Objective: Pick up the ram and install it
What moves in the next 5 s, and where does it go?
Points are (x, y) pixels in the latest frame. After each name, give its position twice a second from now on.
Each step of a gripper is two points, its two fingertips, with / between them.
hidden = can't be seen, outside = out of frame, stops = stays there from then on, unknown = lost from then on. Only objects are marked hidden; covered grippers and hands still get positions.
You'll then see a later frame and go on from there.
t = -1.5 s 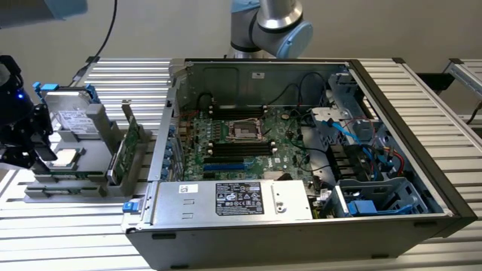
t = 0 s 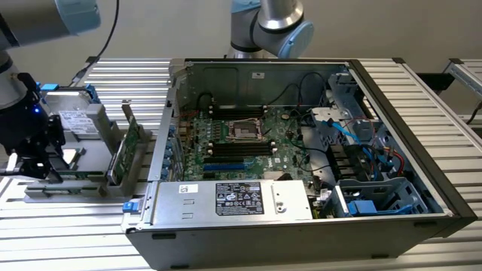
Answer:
gripper: (62, 169)/(56, 181) (66, 173)/(60, 184) (69, 176)/(63, 187) (71, 178)/(65, 190) (73, 181)/(67, 192) (74, 183)/(68, 195) stops

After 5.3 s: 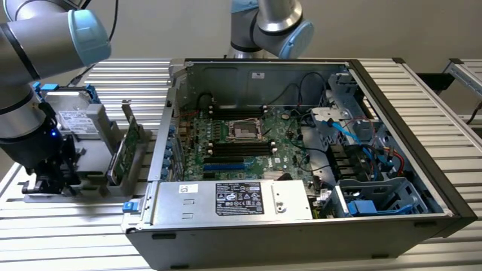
green RAM stick: (66, 190) (66, 190) (66, 190) (65, 190) (65, 189) (61, 184) (57, 180) (52, 176) (55, 170) (58, 163) (62, 157)
gripper: (75, 182)/(69, 196) (73, 188)/(71, 191) (72, 188)/(72, 190) (72, 188)/(72, 190) (71, 187)/(70, 188) (68, 184)/(67, 185) (64, 179)/(63, 180) (60, 173)/(59, 175) (59, 167)/(58, 169) (63, 161)/(62, 162) (72, 154)/(71, 156)

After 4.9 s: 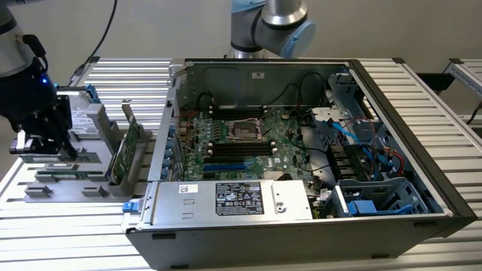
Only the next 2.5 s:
green RAM stick: (60, 158) (70, 150) (80, 143) (90, 135) (100, 127) (108, 120)
gripper: (70, 156)/(69, 157) (80, 149)/(79, 150) (89, 141)/(88, 143) (99, 134)/(98, 135) (109, 126)/(108, 127) (120, 118)/(120, 120)

